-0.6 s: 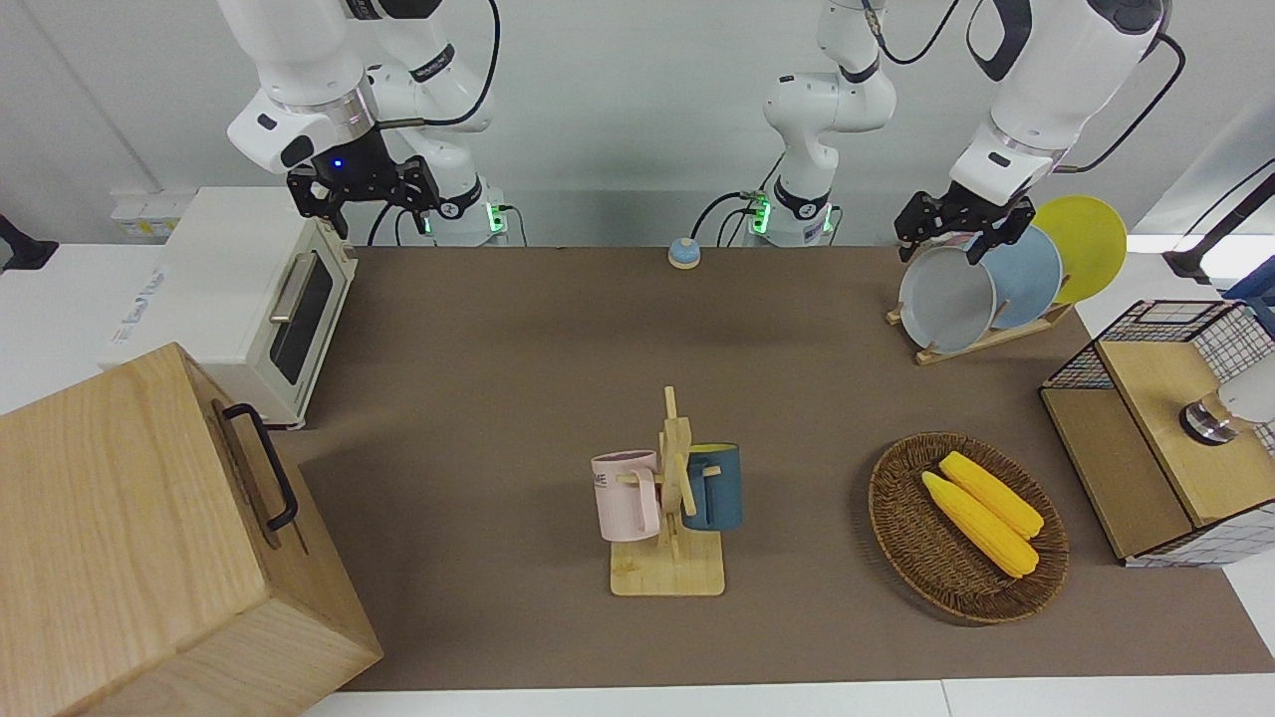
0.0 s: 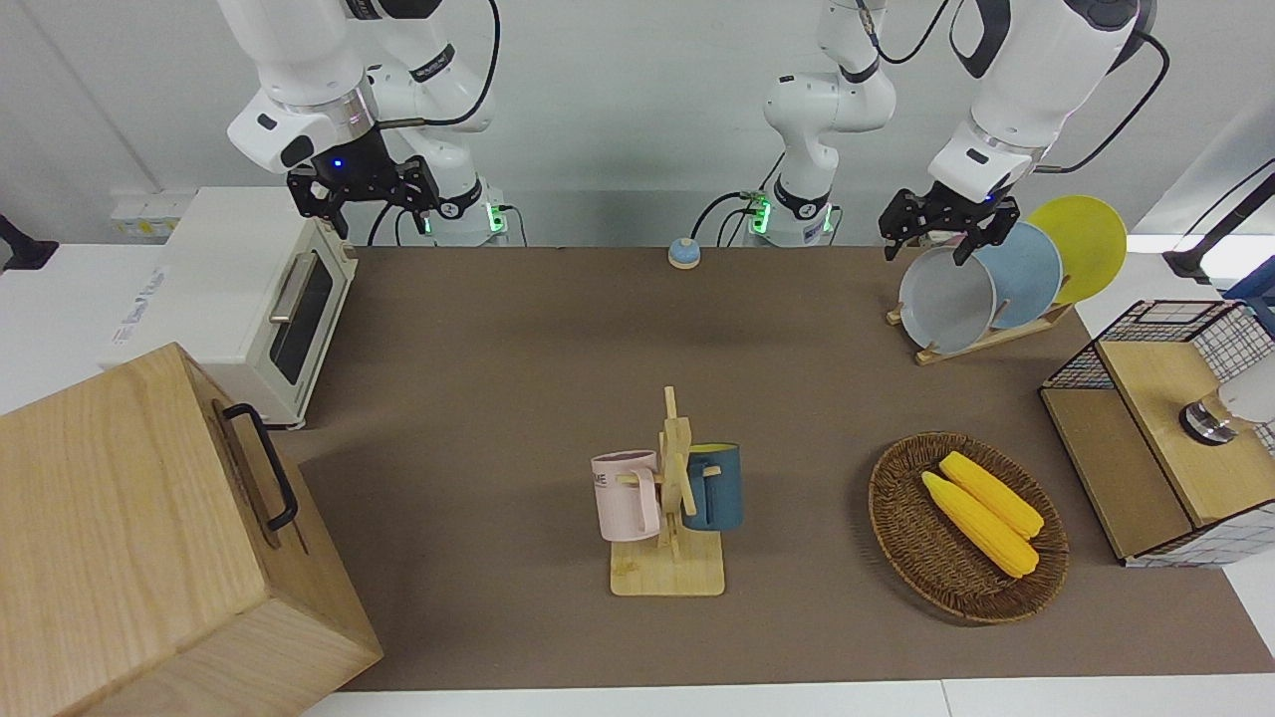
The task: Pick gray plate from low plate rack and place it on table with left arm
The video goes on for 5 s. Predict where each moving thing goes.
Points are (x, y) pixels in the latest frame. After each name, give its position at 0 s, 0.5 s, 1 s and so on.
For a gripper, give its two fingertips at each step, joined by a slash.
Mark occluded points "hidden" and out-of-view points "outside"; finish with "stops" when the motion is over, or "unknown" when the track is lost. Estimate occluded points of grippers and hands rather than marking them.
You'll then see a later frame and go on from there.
robot's left gripper: (892, 257)/(955, 260) (893, 257)/(956, 260) (900, 253)/(962, 256) (913, 229)/(975, 229) (949, 225)/(1007, 223) (967, 246)/(1022, 240) (962, 265)/(1013, 258) (953, 275)/(1002, 265) (951, 278)/(995, 269) (972, 281)/(979, 280) (974, 280)/(980, 278)

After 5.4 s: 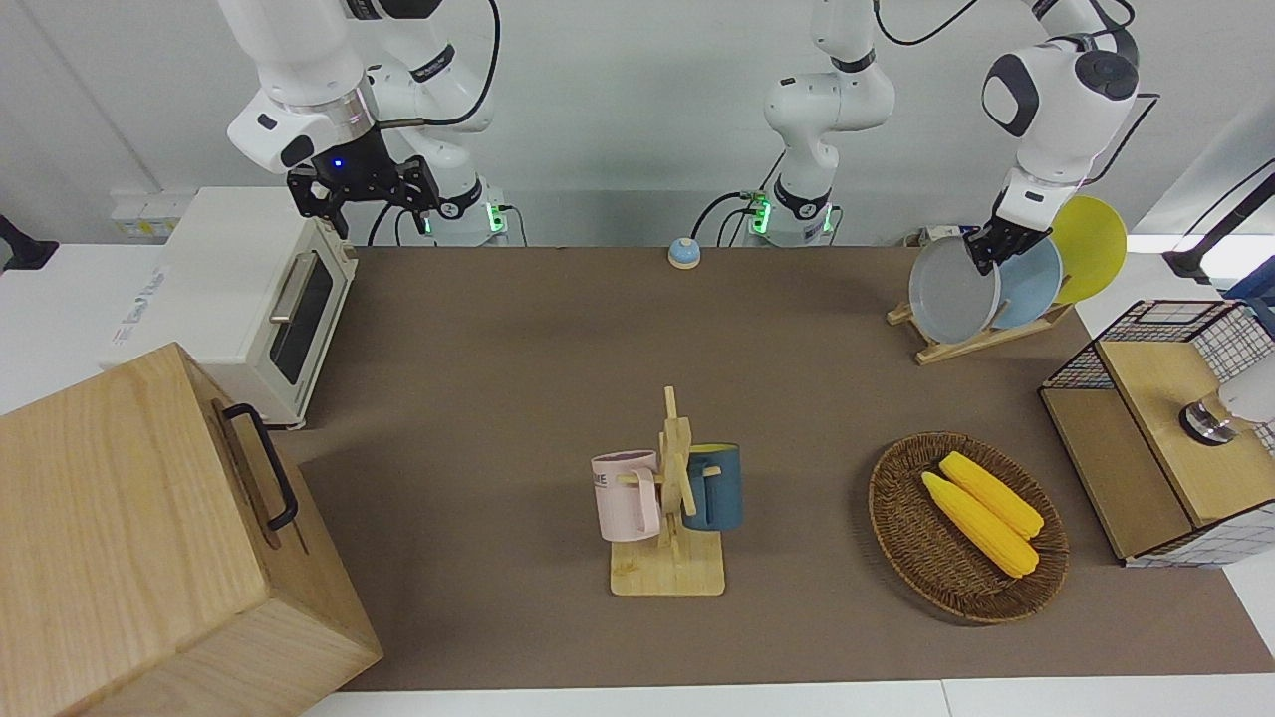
gray plate: (954, 289) (971, 255) (924, 257) (864, 271) (821, 303) (806, 318) (801, 325) (803, 341) stops
robot's left gripper: (991, 257)/(998, 256) (1001, 232)/(1009, 230) (956, 240)/(963, 240) (886, 267)/(892, 269) (850, 300)/(856, 303) (836, 316)/(842, 319) (833, 320)/(844, 326) (835, 316)/(871, 333) (855, 320)/(895, 336) (897, 309)/(947, 318) (931, 287)/(990, 292)

